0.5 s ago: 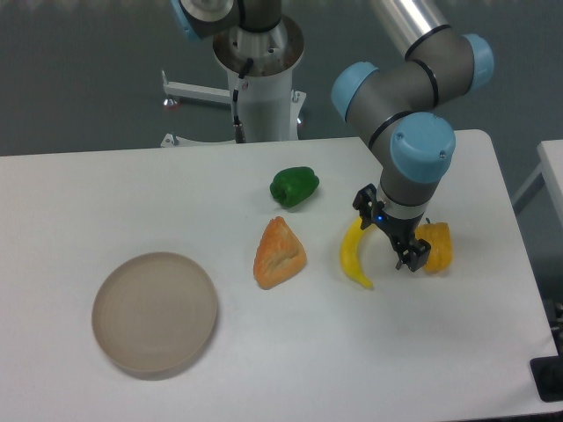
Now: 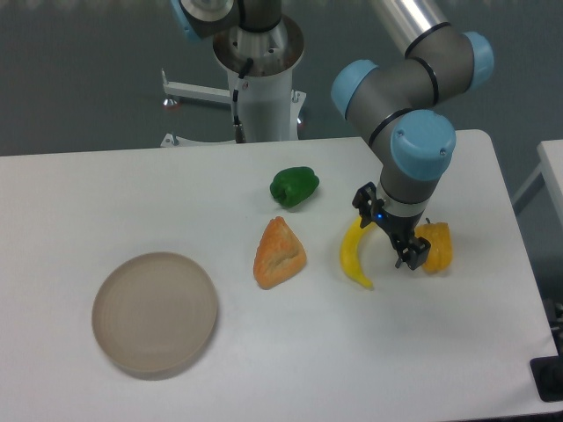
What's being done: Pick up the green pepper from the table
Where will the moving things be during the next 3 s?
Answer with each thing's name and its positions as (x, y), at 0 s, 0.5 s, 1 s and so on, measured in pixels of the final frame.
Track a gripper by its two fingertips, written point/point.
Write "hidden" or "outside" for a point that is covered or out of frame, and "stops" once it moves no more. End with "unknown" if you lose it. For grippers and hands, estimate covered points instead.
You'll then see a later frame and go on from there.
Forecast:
green bell pepper: (294, 186) (294, 186) (294, 186) (300, 188) (313, 193) (366, 218) (388, 239)
gripper: (400, 264)/(368, 227) (371, 226)/(341, 192) (329, 197)/(302, 163) (310, 198)/(286, 165) (308, 193)/(307, 191) (374, 214)/(373, 213) (397, 238)/(396, 238)

